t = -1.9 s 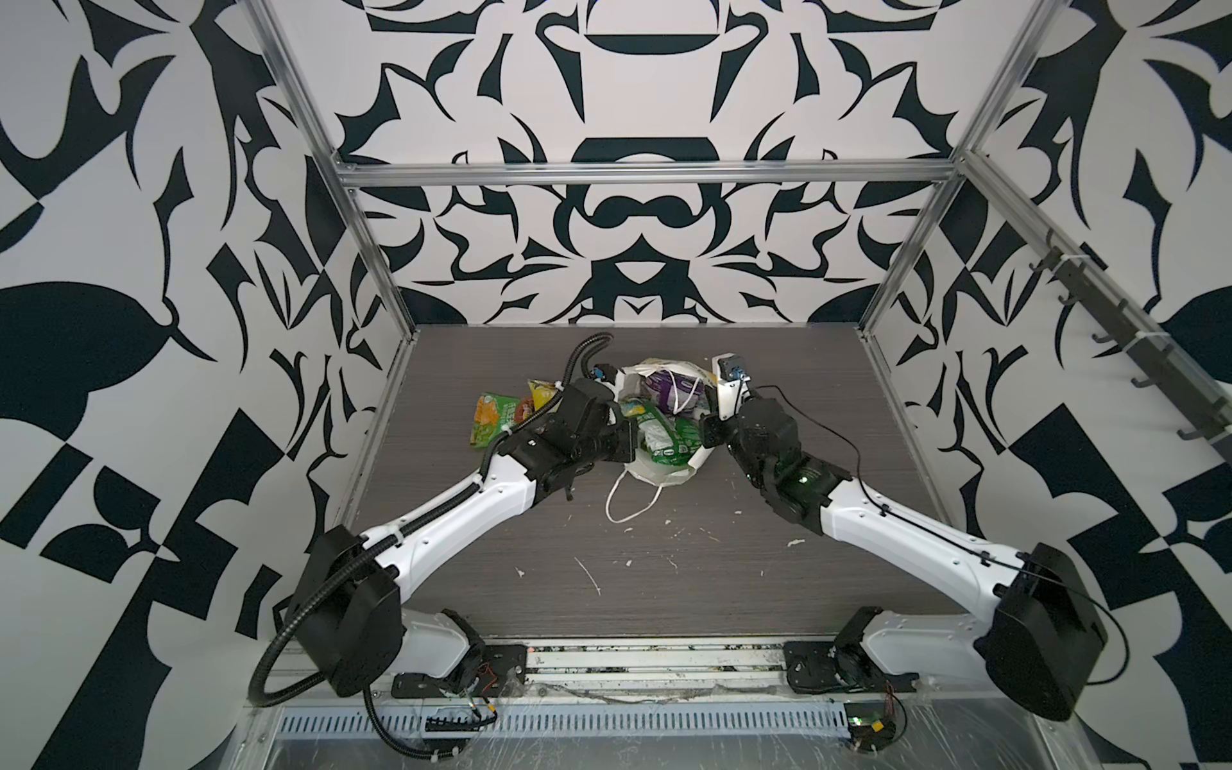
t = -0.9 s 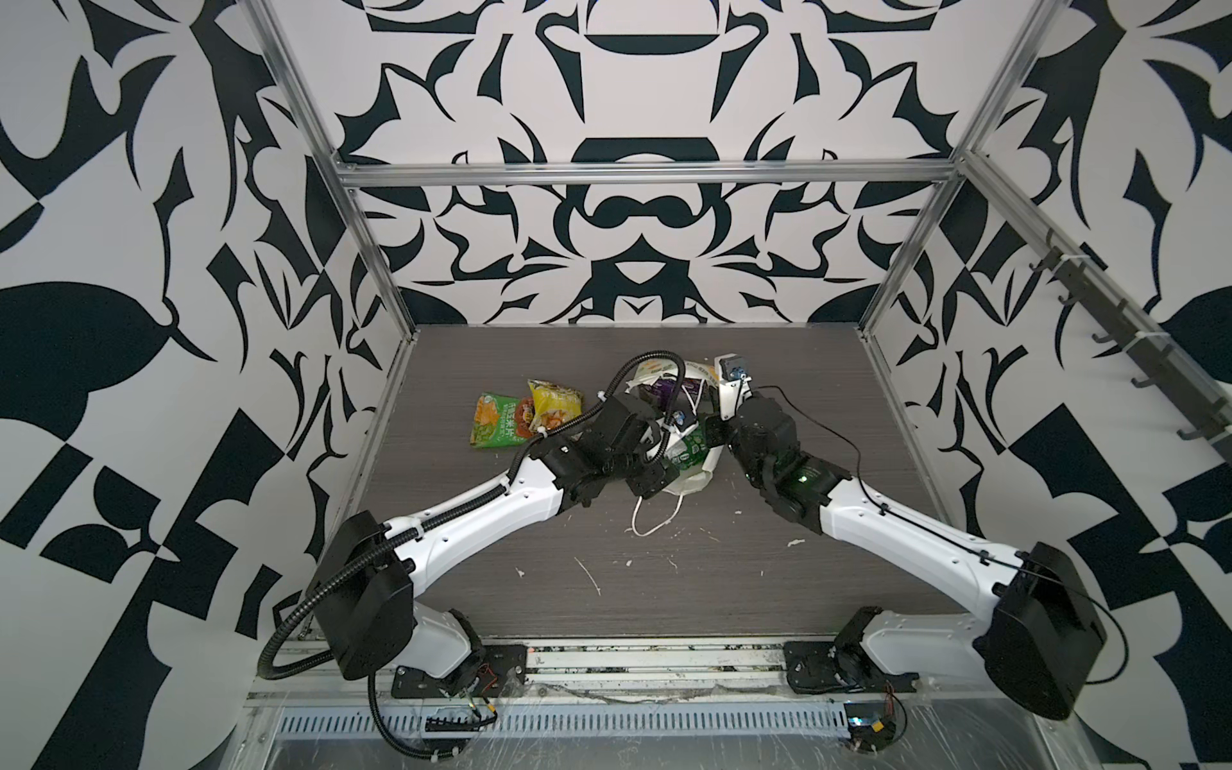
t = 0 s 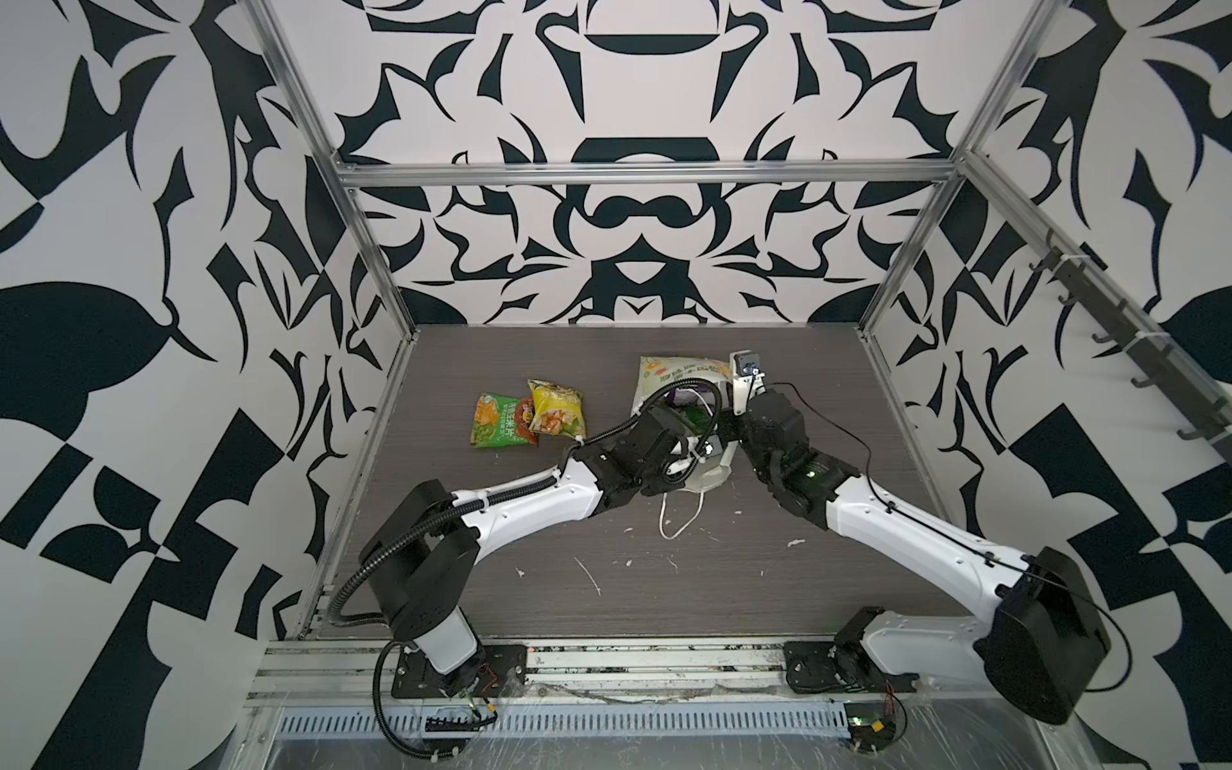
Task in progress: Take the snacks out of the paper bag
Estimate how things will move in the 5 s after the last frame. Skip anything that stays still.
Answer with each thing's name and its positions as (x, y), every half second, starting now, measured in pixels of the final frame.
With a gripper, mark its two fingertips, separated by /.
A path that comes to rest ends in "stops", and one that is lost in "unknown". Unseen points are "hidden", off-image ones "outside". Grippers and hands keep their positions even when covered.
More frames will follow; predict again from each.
green and yellow candy packet: (683, 427) (674, 428) (674, 429) (677, 429) (685, 429) (638, 412) (590, 394) (572, 389) (595, 402) (614, 410) (610, 418)
robot's left gripper: (669, 434)/(679, 470) (696, 442)/(701, 483) (685, 449)/(690, 484) (693, 444)/(695, 465) (697, 442)/(697, 443) (684, 414)/(684, 415) (551, 348)/(551, 348) (577, 351)/(577, 351) (606, 373)/(607, 373) (601, 381)/(611, 375) (593, 363)/(625, 360)

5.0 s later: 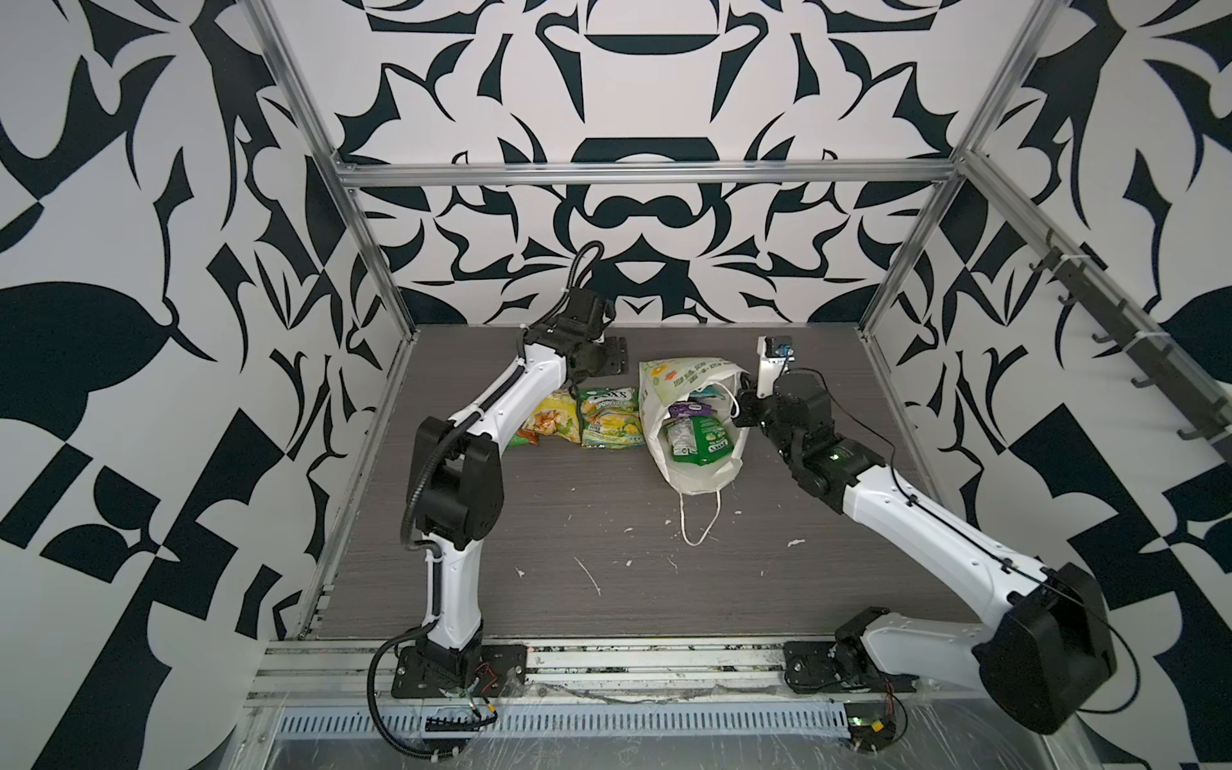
robot's left gripper: (593, 363)/(625, 360) (610, 401)/(630, 399) (611, 413)/(625, 412) (593, 423)/(605, 423) (577, 403)/(589, 404) (620, 376)/(641, 390) (693, 408)/(703, 432) (688, 415)/(694, 435) (689, 409)/(695, 428) (694, 400)/(700, 420) (692, 401)/(695, 412)

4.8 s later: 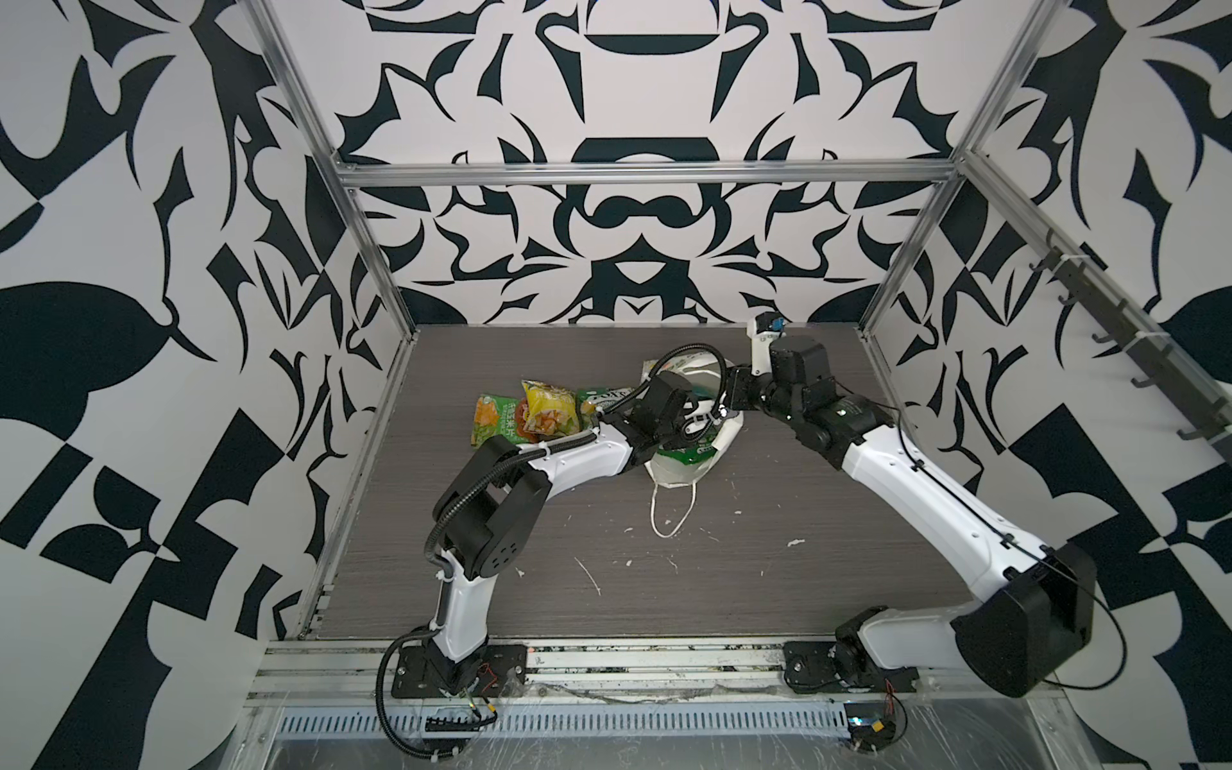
purple snack packet: hidden hidden hidden (699, 429) hidden (691, 427) (587, 420) (541, 473) (527, 502) (521, 496) (510, 485)
robot's left gripper: (694, 402)/(698, 418) (691, 404)/(691, 404) (691, 409)/(691, 409) (709, 412)/(709, 413) (716, 422)/(716, 423) (694, 405)/(694, 406) (578, 403)/(578, 403) (551, 472)/(551, 472) (514, 472)/(514, 472) (492, 472)/(493, 472) (470, 465)/(479, 463)

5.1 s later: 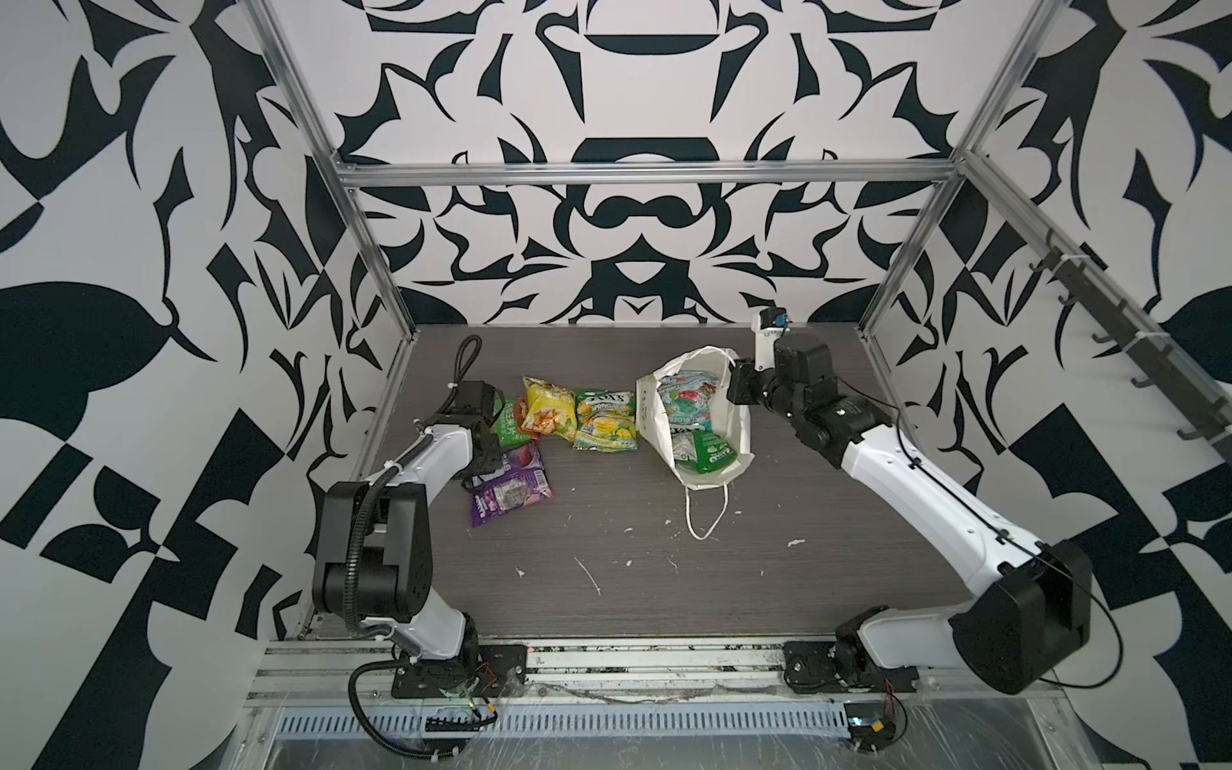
robot's left gripper: (461, 466)/(479, 463) (496, 445)/(546, 439) (549, 478)/(580, 477) (544, 490)/(567, 489) (544, 469)/(568, 469) (616, 424)/(639, 435) (682, 455)/(698, 474) (701, 457)/(711, 481) (701, 459)/(706, 476) (696, 448)/(700, 463) (698, 443)/(702, 469)
robot's right gripper: (732, 365)/(733, 365) (732, 365)/(733, 365) (730, 365)/(731, 365) (730, 365)/(731, 365) (730, 365)/(731, 365) (734, 384)/(735, 384) (728, 404)/(729, 404) (735, 405)/(735, 405) stops

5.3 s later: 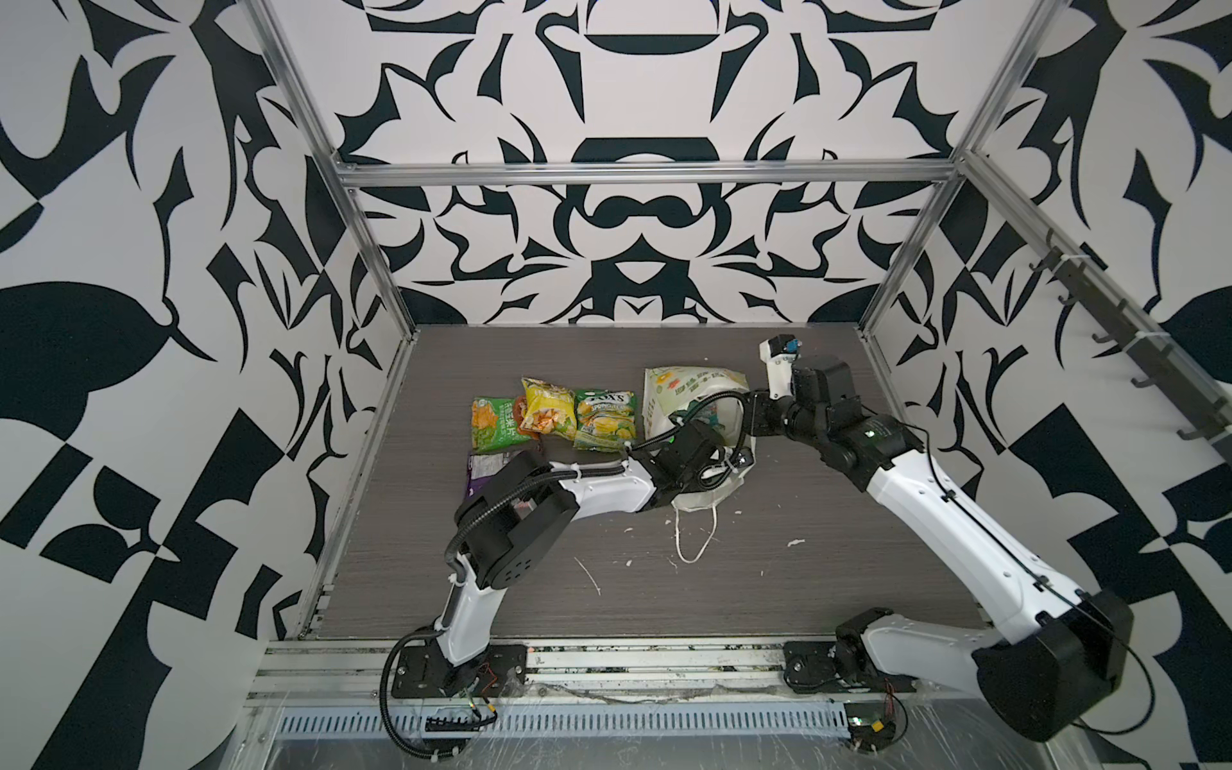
white floral paper bag: (699, 433) (703, 427) (705, 424) (702, 417) (698, 405) (696, 399) (695, 398) (695, 400) (686, 457) (676, 482) (671, 485)
robot's left gripper: (699, 444)/(702, 463) (698, 441)/(698, 442) (702, 431)/(702, 432) (700, 427)/(706, 462) (694, 425)/(696, 450) (685, 423)/(685, 423) (687, 412)/(687, 412) (689, 407)/(693, 419) (683, 402)/(701, 428) (674, 412)/(693, 437) (678, 411)/(696, 436)
robot's right gripper: (739, 401)/(740, 401) (743, 401)/(743, 401) (746, 397)/(747, 397) (747, 395)/(747, 395) (748, 398)/(749, 398) (751, 391)/(751, 391) (760, 381)/(765, 382) (758, 384)/(765, 385) (738, 375)/(761, 376) (725, 429)/(752, 421) (686, 463)/(706, 442)

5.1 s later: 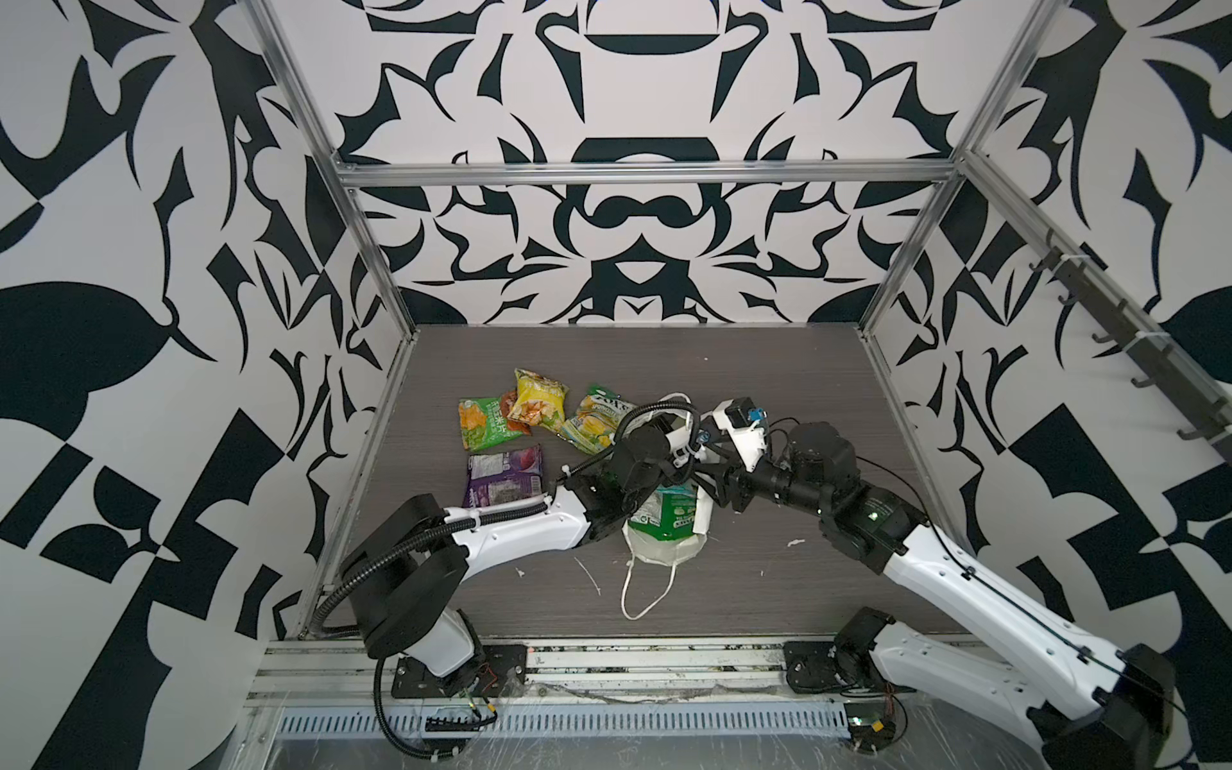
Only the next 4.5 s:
white floral paper bag: (670, 485) (678, 479) (674, 475) (672, 468) (674, 464) (675, 461) stops
green and white snack packet: (664, 512) (677, 504) (672, 502) hidden hidden hidden (691, 491) (690, 485) (689, 483) hidden
robot's left gripper: (679, 411)/(697, 436) (680, 410)/(698, 436) (684, 413)/(703, 441) (702, 430)/(718, 460) (685, 458)/(694, 479) (675, 474)/(681, 490) (674, 458)/(680, 475) (676, 448)/(676, 449) (680, 452)/(680, 452) (682, 458)/(682, 458)
robot's right gripper: (684, 465)/(704, 443) (703, 440)/(713, 435) (714, 430)/(714, 430) (714, 422)/(715, 422) (725, 417)/(726, 417) (729, 419)/(730, 419) (722, 421)/(722, 421) (722, 421)/(723, 421) (723, 414)/(724, 414) (733, 410)/(734, 410)

